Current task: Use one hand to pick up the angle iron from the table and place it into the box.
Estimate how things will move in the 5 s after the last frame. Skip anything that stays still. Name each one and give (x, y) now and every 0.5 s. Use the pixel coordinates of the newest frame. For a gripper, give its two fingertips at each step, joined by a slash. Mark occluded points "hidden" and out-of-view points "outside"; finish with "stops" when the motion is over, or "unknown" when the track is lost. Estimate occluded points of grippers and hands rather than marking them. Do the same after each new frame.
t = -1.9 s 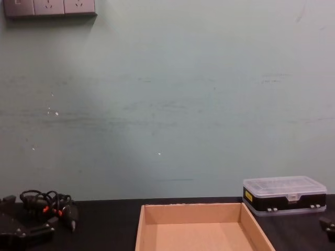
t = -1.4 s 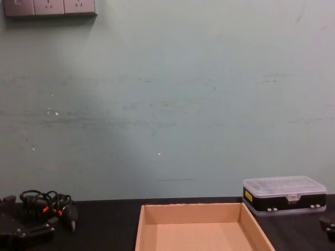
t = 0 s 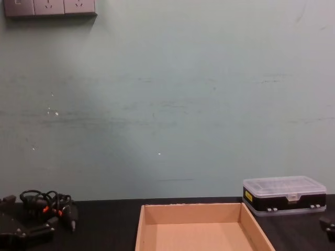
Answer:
robot's right gripper: (324, 224)/outside (334, 210)/outside outside outside outside outside outside outside outside outside outside

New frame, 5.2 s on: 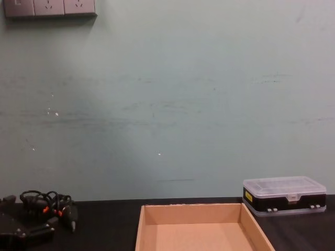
gray metal angle bracket: hidden hidden (298, 238) (253, 215) (235, 227) (238, 240) (241, 247) stops
robot's right gripper: outside outside (303, 230)/(313, 216) (251, 214)/(262, 201) (233, 226)/(244, 213) (233, 240)/(244, 227) (228, 244)/(242, 227) (228, 235)/(254, 208) (250, 224)/(275, 196) outside/(287, 226) outside

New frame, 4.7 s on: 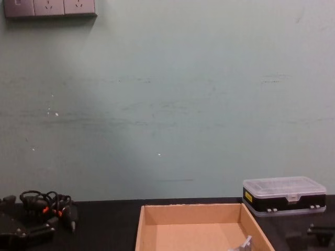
gray metal angle bracket: hidden hidden hidden hidden hidden hidden (252, 249) (236, 231) (212, 224) (201, 233) (198, 241)
robot's right gripper: outside/(290, 242) outside outside outside outside outside outside (219, 218)/(230, 203) (189, 216)/(201, 203) (181, 226)/(192, 213) (180, 236)/(191, 224)

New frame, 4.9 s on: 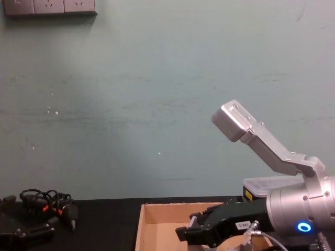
gray metal angle bracket: (199, 240) (196, 243) (194, 247) stops
robot's right gripper: (180, 234)/(192, 222) (179, 243)/(193, 227) (180, 236)/(205, 209) (192, 224)/(217, 196) (209, 240)/(230, 203) outside outside outside outside outside outside

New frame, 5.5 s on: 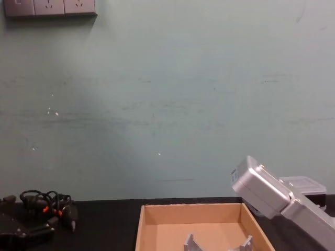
gray metal angle bracket: hidden hidden (194, 248) (221, 193) (217, 190) (211, 204) (210, 219) (214, 230) (217, 236) stops
robot's right gripper: outside outside outside/(196, 244) (217, 186)/(231, 174) (208, 192)/(221, 181) (202, 206)/(214, 195) (201, 224)/(213, 212) (203, 232)/(218, 218) (202, 230)/(226, 206) (205, 210)/(231, 186) (234, 198)/(263, 171)

